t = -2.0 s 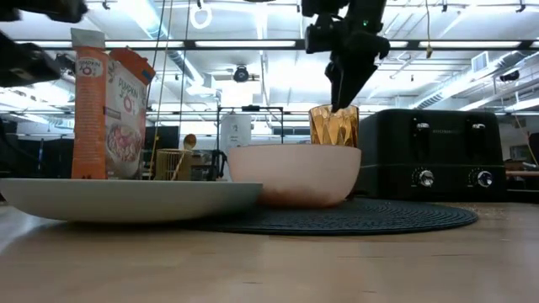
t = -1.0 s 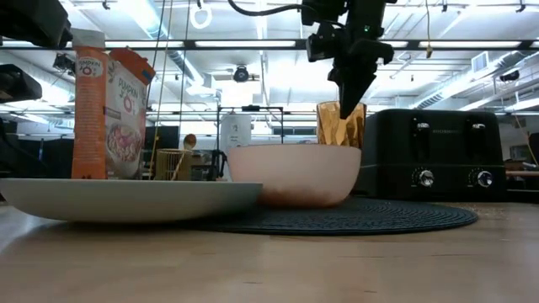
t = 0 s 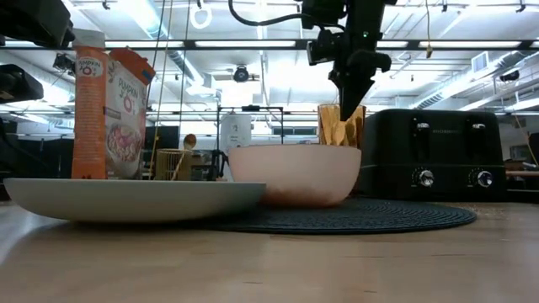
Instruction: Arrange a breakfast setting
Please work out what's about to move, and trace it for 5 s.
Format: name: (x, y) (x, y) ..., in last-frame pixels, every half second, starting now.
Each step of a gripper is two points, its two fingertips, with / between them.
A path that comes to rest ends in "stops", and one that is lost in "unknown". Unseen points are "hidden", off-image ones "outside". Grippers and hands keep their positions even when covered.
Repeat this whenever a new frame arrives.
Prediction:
white plate: (135, 199) (135, 199) (135, 199) (135, 199) (135, 199) (135, 199) (135, 199) (135, 199) (135, 199) (135, 199) (119, 201)
left gripper: (42, 88)/(36, 96) (40, 88)/(35, 96) (38, 88)/(33, 96) (35, 88)/(29, 96) (32, 88)/(26, 96) (29, 88)/(23, 96) (26, 88)/(21, 97) (35, 86)/(29, 95) (47, 84)/(40, 93) (127, 132)/(133, 126) (90, 174)/(107, 166)
right gripper: (343, 121)/(349, 118) (342, 122)/(348, 118) (341, 123)/(347, 119) (340, 126)/(346, 122) (339, 128)/(345, 125) (334, 127)/(341, 124) (329, 125)/(336, 123) (315, 95)/(322, 93) (300, 58)/(306, 56) (290, 87)/(296, 88) (303, 69)/(308, 71)

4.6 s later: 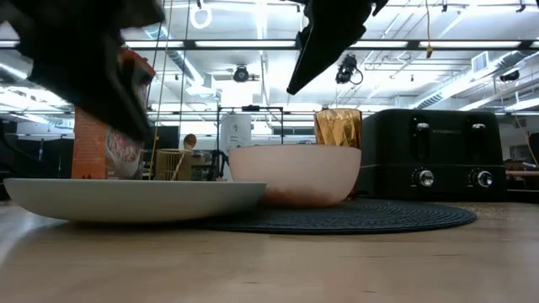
white plate: (135, 199) (115, 202) (108, 203) stops
bagel half: hidden hidden hidden hidden hidden hidden (370, 98) (331, 23) hidden hidden hidden
left gripper: (143, 141)/(152, 133) (77, 182)/(96, 175) (42, 192)/(64, 183) outside outside outside outside (187, 62)/(229, 9) (199, 43)/(231, 2) (221, 0)/(232, 0) (221, 0)/(227, 0)
right gripper: (288, 93)/(294, 94) (306, 63)/(312, 65) (330, 47)/(335, 46) (348, 80)/(360, 79) (366, 113)/(385, 112) (368, 123)/(384, 122) (369, 93)/(377, 92) (330, 17)/(338, 17) outside outside outside

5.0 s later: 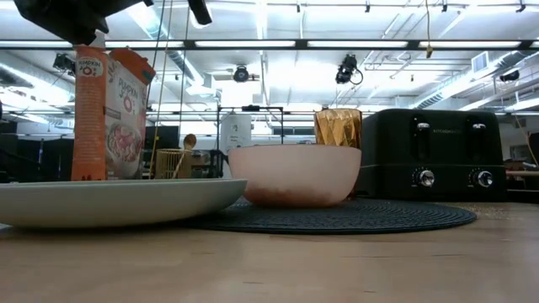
bagel half: hidden (209, 0) (117, 98) (107, 130) (111, 142) (117, 148) (114, 156) (116, 165) (114, 175) (109, 184) (111, 184)
left gripper: (221, 0)/(227, 0) (198, 0)/(200, 0) (109, 104)/(113, 91) (98, 127)/(103, 120) (104, 141)/(109, 133) (111, 150)/(115, 142) (107, 163)/(112, 155) (112, 163)/(98, 169) (113, 143)/(109, 144) (114, 119)/(126, 109) (129, 175)/(138, 168)

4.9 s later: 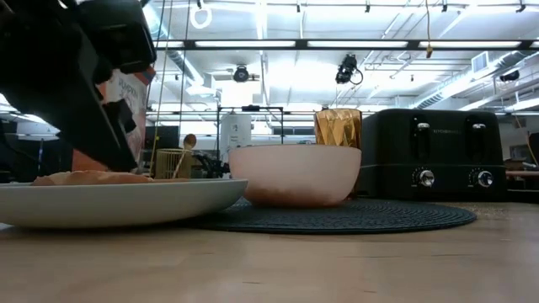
white plate: (108, 203) (120, 200) (132, 199) (132, 199) (129, 199) (115, 200) (109, 201) stops
bagel half: (109, 184) (120, 183) (131, 184) (131, 184) (119, 184) (123, 179) (123, 177) (117, 181) stops
left gripper: (128, 173)/(137, 165) (131, 185)/(140, 179) (152, 162)/(161, 155) (144, 176)/(152, 169) (136, 185)/(145, 179) (141, 180)/(148, 176) (139, 176)/(146, 174) (133, 179)/(140, 177) (133, 160)/(142, 155) (143, 112)/(154, 101) (166, 93)/(181, 86)

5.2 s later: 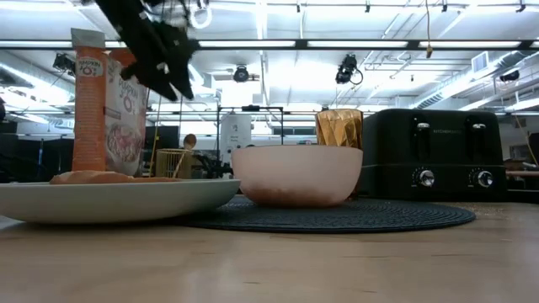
slatted wooden utensil holder: (174, 169) (174, 169) (173, 169) (174, 168) (183, 162) hidden hidden hidden hidden hidden hidden
wooden spoon: (183, 158) (183, 158) (182, 158) (181, 159) hidden hidden (266, 156) (266, 156) (267, 157) (267, 157) hidden
left gripper: (175, 101)/(192, 99) (175, 141)/(195, 140) (177, 154)/(191, 152) (189, 168)/(180, 165) (210, 158)/(199, 157) (235, 161)/(225, 159) (259, 164)/(252, 162) (268, 158)/(263, 156) (273, 151)/(271, 147) (278, 144)/(278, 139) (278, 149)/(280, 139)

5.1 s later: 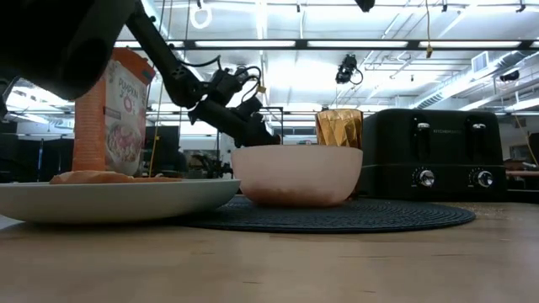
wooden spoon: hidden hidden (264, 146) (253, 101) (235, 28) (222, 0) (224, 0) (227, 0) (237, 1) (241, 11) (250, 18)
left gripper: (278, 151)/(280, 140) (278, 150)/(279, 139) (275, 134)/(277, 128) (266, 83)/(268, 76) (249, 16)/(251, 8) outside outside outside outside outside (240, 3)/(242, 0)

